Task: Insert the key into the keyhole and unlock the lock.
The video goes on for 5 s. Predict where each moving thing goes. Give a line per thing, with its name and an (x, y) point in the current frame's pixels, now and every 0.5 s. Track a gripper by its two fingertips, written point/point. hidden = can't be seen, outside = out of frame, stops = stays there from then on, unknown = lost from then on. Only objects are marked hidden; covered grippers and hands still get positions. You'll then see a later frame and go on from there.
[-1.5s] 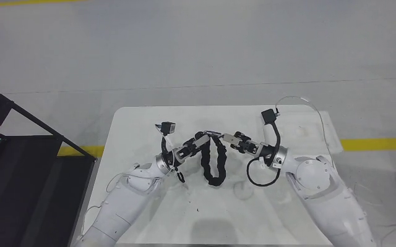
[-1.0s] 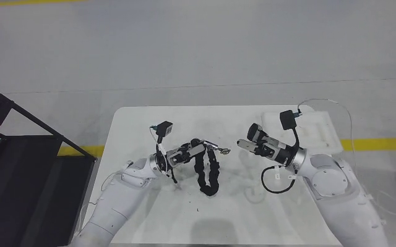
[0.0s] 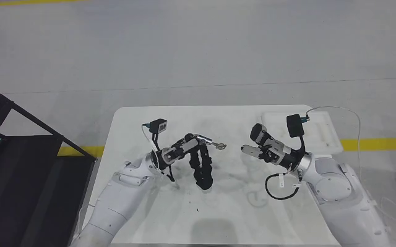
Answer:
black chain lock: (202, 161) (203, 162) (205, 164) (200, 163) (190, 154) (191, 156) (192, 158) stops
silver key: (219, 146) (224, 149) (228, 152) (225, 150) (217, 141) (216, 141) (215, 143) (214, 144) stops
left gripper: (197, 141)/(192, 136) (200, 143)/(196, 137) (203, 145)/(199, 138) (200, 143)/(196, 136) (190, 134)/(186, 128) (190, 135)/(186, 129) (190, 137)/(186, 131) stops
right gripper: (241, 148)/(256, 125) (236, 157)/(251, 127) (230, 165)/(246, 129) (228, 169)/(244, 130) (227, 171)/(241, 132) (223, 173)/(235, 134) (222, 166)/(232, 133) (221, 160)/(228, 132) (215, 151)/(219, 136) (213, 150)/(216, 143) (213, 151)/(215, 146)

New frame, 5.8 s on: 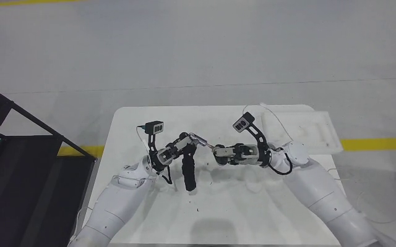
black chain lock: (190, 161) (190, 161) (191, 161) (196, 156) (201, 151) (205, 148) (206, 150) (207, 154) (211, 159) (217, 168) (218, 174)
silver key: (214, 148) (213, 143) (214, 143) (214, 138) (214, 134) (214, 131) (214, 134) (214, 137) (214, 141) (209, 157) (210, 167)
left gripper: (190, 140)/(186, 134) (189, 139)/(186, 134) (189, 139)/(186, 134) (193, 135)/(188, 131) (196, 131)/(191, 127) (199, 129)/(193, 125) (200, 130)/(194, 127) (201, 132)/(195, 128) (202, 135)/(196, 132) (200, 149)/(195, 144) (204, 157)/(197, 153)
right gripper: (213, 151)/(215, 147) (213, 145)/(214, 143) (213, 143)/(214, 145) (214, 155)/(222, 143) (215, 168)/(229, 140) (215, 175)/(232, 139) (210, 161)/(218, 139) (210, 150)/(209, 140) (221, 150)/(222, 142) (239, 157)/(242, 148) (239, 163)/(241, 154)

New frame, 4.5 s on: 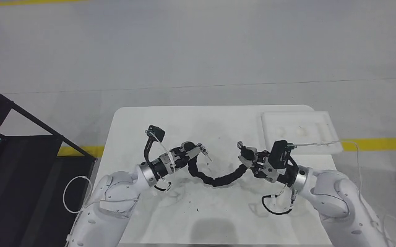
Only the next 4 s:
silver key: (209, 157) (210, 167) (207, 163) (207, 160) (215, 154) stops
left gripper: (200, 149)/(195, 144) (204, 157)/(197, 153) (202, 153)/(196, 149) (204, 149)/(198, 146) (202, 132)/(179, 127) (181, 125)/(162, 111) stops
right gripper: (239, 157)/(242, 148) (239, 163)/(241, 154) (228, 159)/(230, 151) (223, 157)/(225, 149) (224, 156)/(226, 149) (223, 151)/(225, 146) (220, 149)/(230, 139) (220, 148)/(236, 136) (230, 151)/(247, 146)

